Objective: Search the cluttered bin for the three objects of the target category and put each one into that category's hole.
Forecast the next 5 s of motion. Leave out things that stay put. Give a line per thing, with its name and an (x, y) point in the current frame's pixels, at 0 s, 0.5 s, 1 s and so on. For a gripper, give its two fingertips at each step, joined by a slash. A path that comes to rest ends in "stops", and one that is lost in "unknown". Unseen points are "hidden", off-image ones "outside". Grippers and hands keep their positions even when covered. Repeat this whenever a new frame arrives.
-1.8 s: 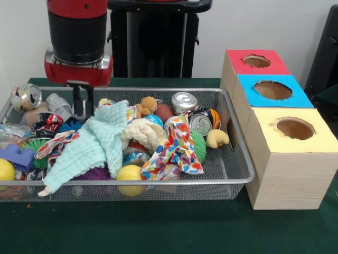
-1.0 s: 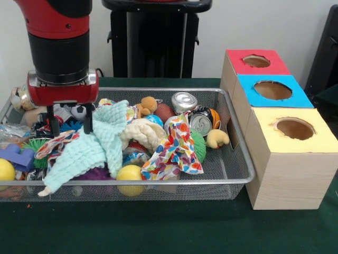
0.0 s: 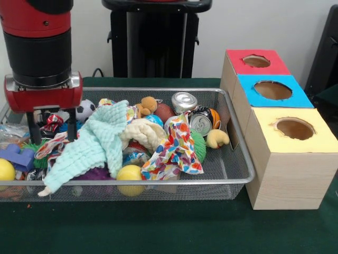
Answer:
gripper: (65, 142)/(39, 145) (27, 135)/(1, 137) outside outside (24, 112)/(1, 113) (30, 113)/(8, 115) (22, 124)/outside (18, 122)/outside (19, 131)/outside (24, 142)/(3, 144) (28, 144)/(7, 146)

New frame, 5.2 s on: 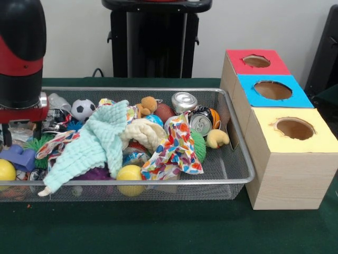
green spiky rubber ball: (40, 152) (40, 154) (40, 155) (40, 157) (37, 156) (35, 152) (32, 147) (32, 142) (37, 132) (71, 112) (104, 116)
purple toy block: (18, 158) (18, 160) (20, 161) (22, 166) (22, 165) (21, 164) (20, 164) (21, 164) stops
crushed clear plastic bottle: (16, 135) (17, 137) (16, 139) (14, 140) (12, 139) (11, 136) (11, 135) (11, 133) (12, 128) (15, 137) (15, 137)
crushed red and black can: (55, 122) (54, 123) (54, 123) (52, 126) (51, 126) (51, 125) (51, 122) (53, 120) (62, 117) (88, 117) (78, 113)
gripper: (30, 144)/(9, 147) (32, 150)/(10, 152) (28, 157)/(7, 160) (24, 165)/(24, 165) (21, 160)/(21, 160) (22, 140)/(22, 140) (25, 130)/(25, 130) (31, 120)/(31, 120) (47, 109)/(47, 109) (78, 103)/(78, 103) (115, 104)/(115, 104)

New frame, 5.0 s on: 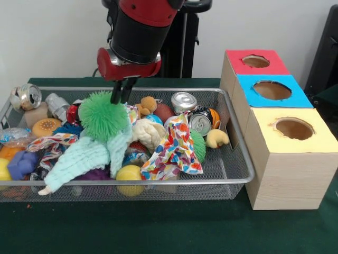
green spiky rubber ball: (104, 116) (85, 124) stops
crushed clear plastic bottle: (15, 137) (15, 137) (15, 137) (15, 137) (15, 137) (20, 139) (21, 140) (23, 143) (19, 143) (14, 143) (22, 142)
crushed red and black can: (78, 113) (86, 114) stops
orange toy block: (11, 153) (11, 153) (11, 153) (11, 153) (11, 153) (10, 152) (12, 146) (10, 145) (9, 143) (10, 139) (14, 142)
gripper: (115, 104)/(115, 104) (125, 97)/(106, 100) (97, 92)/(77, 94) (44, 96)/(23, 96) (30, 109)/(9, 110) (51, 134)/(32, 137) (56, 142)/(38, 146) (52, 146)/(33, 150) (50, 144)/(31, 147) (34, 130)/(14, 133) outside

